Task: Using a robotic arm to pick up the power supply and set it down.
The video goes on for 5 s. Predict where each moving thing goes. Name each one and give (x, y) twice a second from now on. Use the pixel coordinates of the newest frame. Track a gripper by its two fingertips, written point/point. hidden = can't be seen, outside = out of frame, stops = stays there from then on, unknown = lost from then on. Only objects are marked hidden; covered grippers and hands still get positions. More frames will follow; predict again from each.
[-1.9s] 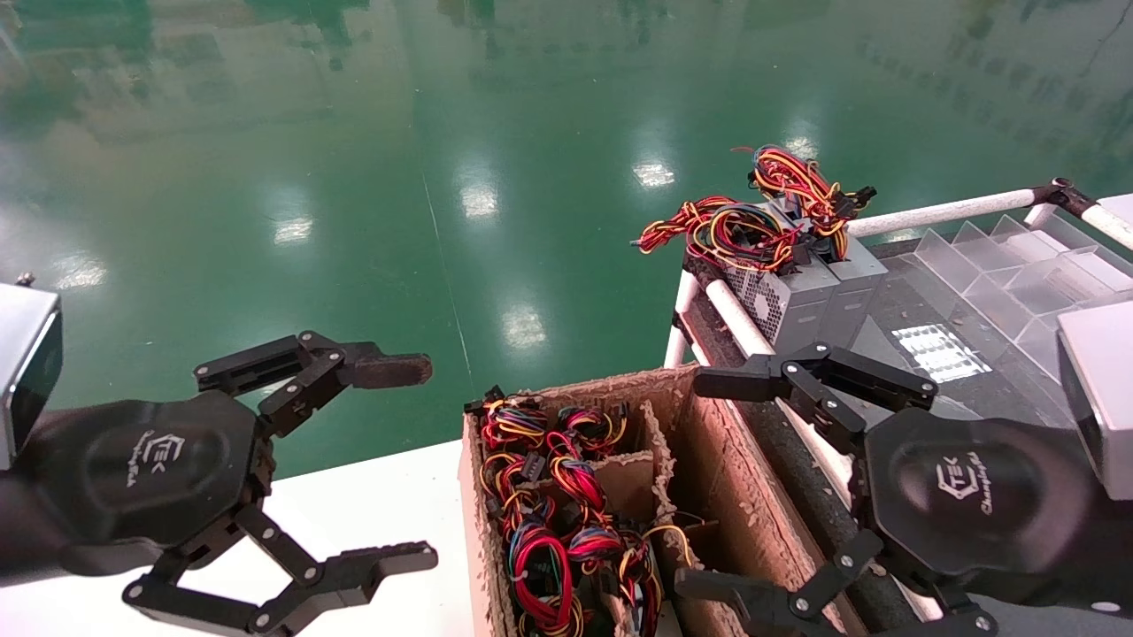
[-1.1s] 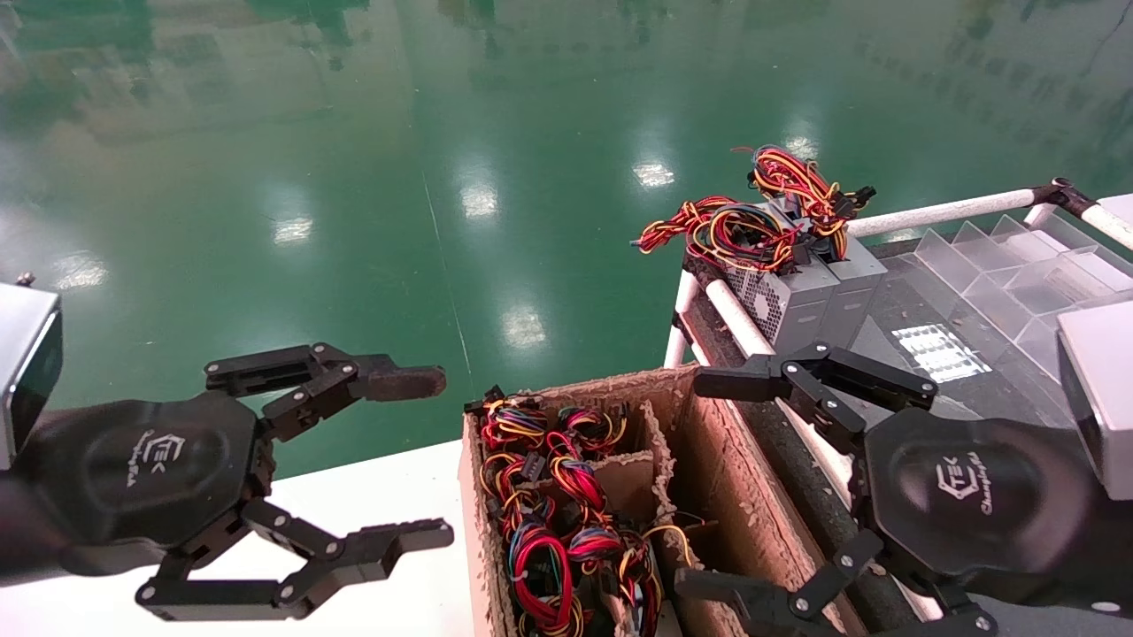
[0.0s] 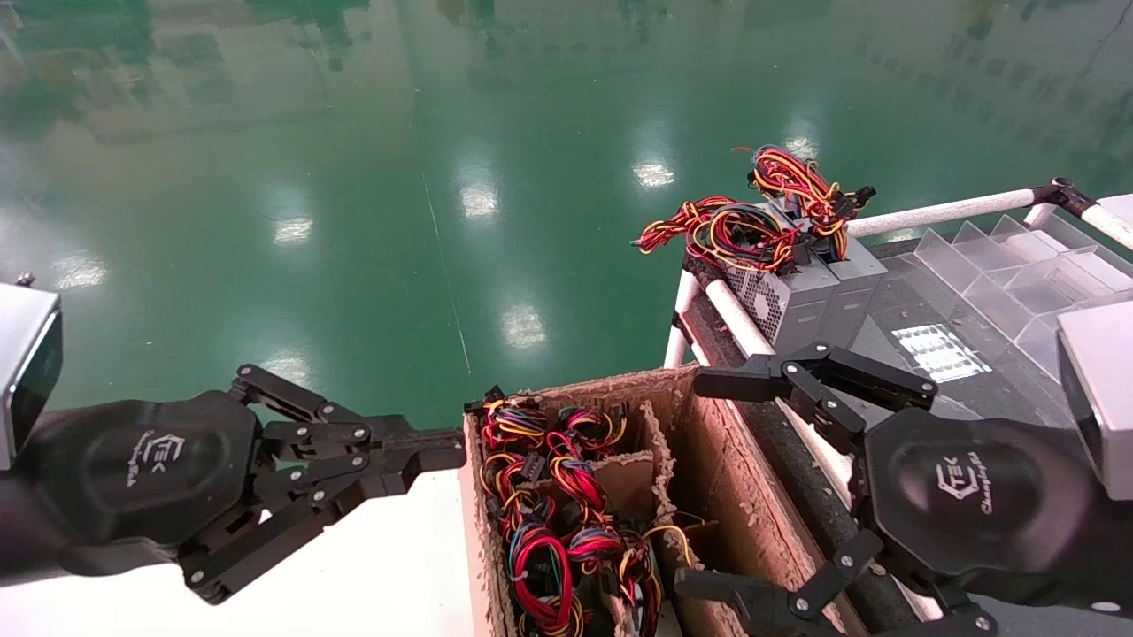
grey power supply with cable bundle: (630, 598) (630, 598) (630, 598) (630, 598) (630, 598) (631, 598) (632, 598) (646, 585) (677, 537) (733, 417) (795, 281)
robot's left gripper: (467, 460)/(467, 440) (467, 461)/(467, 439) (462, 490)/(461, 414) (442, 536)/(444, 381) (428, 558)/(433, 369) stops
robot's right gripper: (683, 579)/(693, 419) (683, 571)/(694, 416) (663, 562)/(681, 445) (611, 607)/(631, 506) (600, 619)/(619, 528) (594, 605)/(608, 542) (600, 577)/(606, 552) (616, 540)/(619, 529) (659, 432)/(662, 423) (732, 239)/(735, 229) (849, 115)/(854, 108)

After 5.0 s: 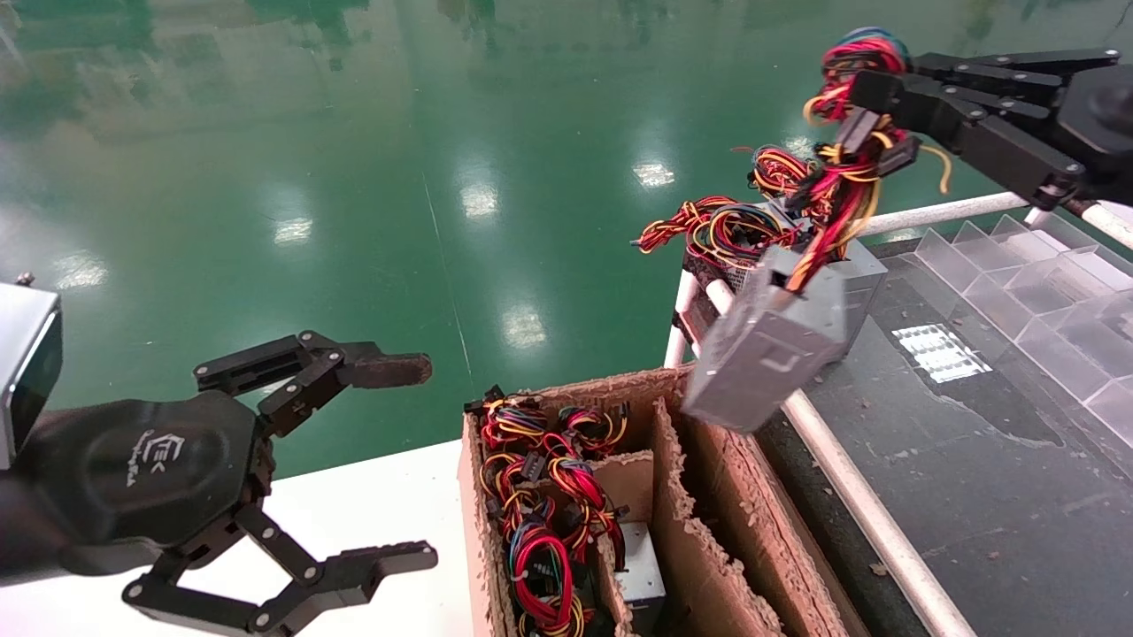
grey power supply with cable bundle: (795, 281) (869, 301) (943, 322) (931, 307) (907, 295) (913, 273) (917, 246) (903, 228) (883, 224) (866, 223) (848, 221)
robot's right gripper: (849, 115)/(854, 108) (956, 148)/(961, 142) (1021, 171)/(1026, 166) (996, 171)/(1002, 167) (954, 147)/(960, 143) (950, 114)/(957, 110) (943, 93)/(949, 89) (917, 87)/(924, 83) (875, 87)/(881, 83) (846, 86)/(852, 82) (843, 96)/(849, 92)

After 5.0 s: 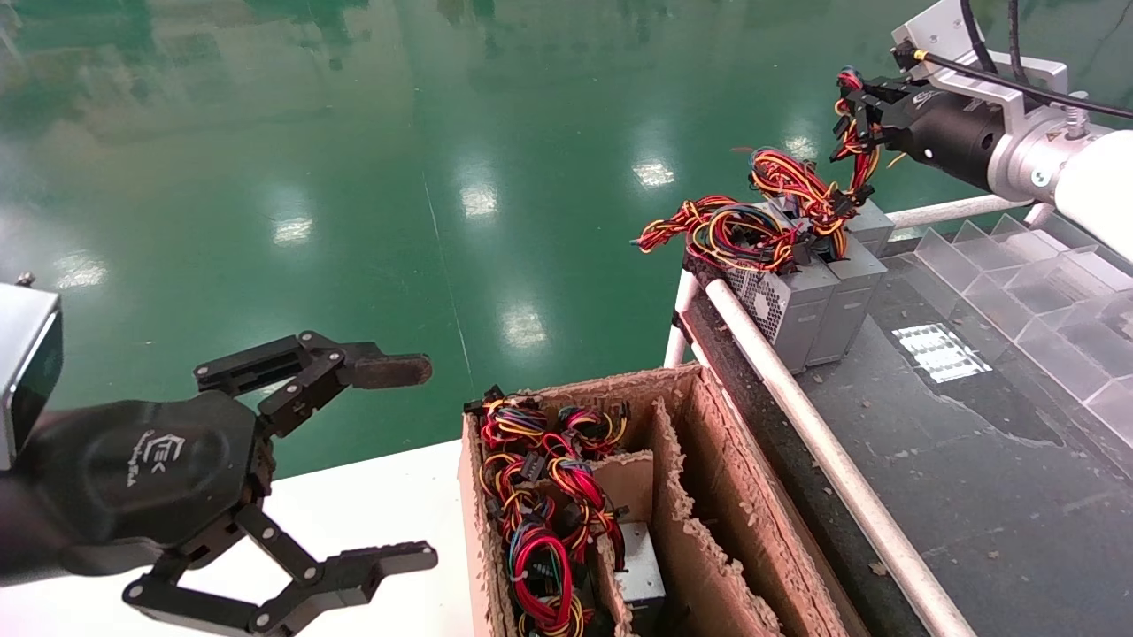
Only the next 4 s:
robot's right gripper: (843, 96)/(849, 92) (845, 92)/(859, 84) (854, 24)/(894, 11) (833, 32)/(895, 6) (785, 109)/(845, 61) (720, 286)/(760, 201) (682, 586)/(691, 423) (682, 608)/(689, 437) (683, 584)/(692, 422)

